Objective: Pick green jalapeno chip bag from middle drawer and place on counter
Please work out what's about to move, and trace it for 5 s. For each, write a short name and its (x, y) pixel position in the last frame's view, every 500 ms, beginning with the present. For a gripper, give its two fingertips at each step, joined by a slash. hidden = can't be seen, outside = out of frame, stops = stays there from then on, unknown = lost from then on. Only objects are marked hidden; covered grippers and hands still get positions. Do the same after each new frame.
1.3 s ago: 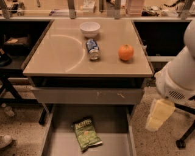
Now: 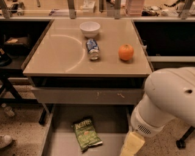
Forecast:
robot gripper with yellow fingers: (122, 155)/(137, 111) (115, 155)/(129, 119) (108, 155)/(123, 124) (99, 155)/(113, 130) (87, 155)/(101, 131) (84, 155)/(98, 132) (79, 155)/(93, 132) (76, 155)/(89, 130) (73, 155)/(86, 129) (73, 154)/(86, 127) (73, 151)/(85, 126)

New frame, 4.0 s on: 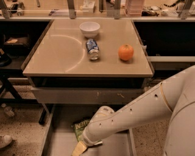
robot gripper with yellow fingers: (73, 155)/(86, 129) (73, 154)/(86, 127) (73, 151)/(85, 126) (77, 145)/(88, 121) (78, 143)/(90, 120) (81, 141)/(92, 120) (83, 141)/(93, 120) (84, 144)/(93, 123) (82, 149)/(92, 127) (81, 149)/(92, 127) (80, 150)/(91, 128)

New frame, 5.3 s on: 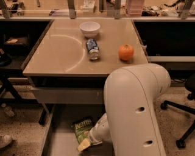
green jalapeno chip bag: (87, 134) (87, 134) (87, 132) (86, 133) (85, 134) (84, 135) (81, 137) (80, 137) (76, 132) (79, 133) (74, 130)
robot gripper with yellow fingers: (79, 150)/(90, 129) (82, 148)/(89, 132) (86, 143)/(88, 137) (86, 142)/(88, 137) (86, 142)/(88, 138) (85, 142)/(87, 138) (83, 143)/(85, 138) (81, 143)/(82, 138) (78, 137)/(80, 132) (79, 138)/(81, 133) (75, 135)/(77, 130)

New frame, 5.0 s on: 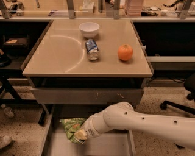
green jalapeno chip bag: (74, 130) (60, 126) (54, 122) (49, 114) (40, 98) (39, 81) (37, 65) (39, 57) (42, 52) (45, 50) (46, 49)
robot gripper with yellow fingers: (75, 135)/(77, 130) (61, 133)/(64, 128) (55, 129)/(58, 124) (50, 121)/(53, 115) (40, 105)/(44, 99) (38, 87)/(41, 81) (36, 69)/(39, 63) (37, 60)/(40, 55) (40, 54)/(43, 49) (43, 51)/(45, 47) (44, 50)/(46, 46)

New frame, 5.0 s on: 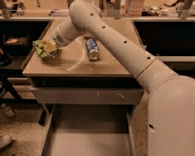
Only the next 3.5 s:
green jalapeno chip bag: (46, 49) (46, 49) (46, 50) (53, 47) (57, 47) (58, 47) stops
robot gripper with yellow fingers: (44, 50)/(46, 46) (44, 50)/(46, 46) (43, 51)/(47, 46) (40, 57)/(51, 38) (37, 54)/(51, 30) (36, 43)/(51, 18) (40, 23)/(53, 0) (50, 8)/(63, 0)

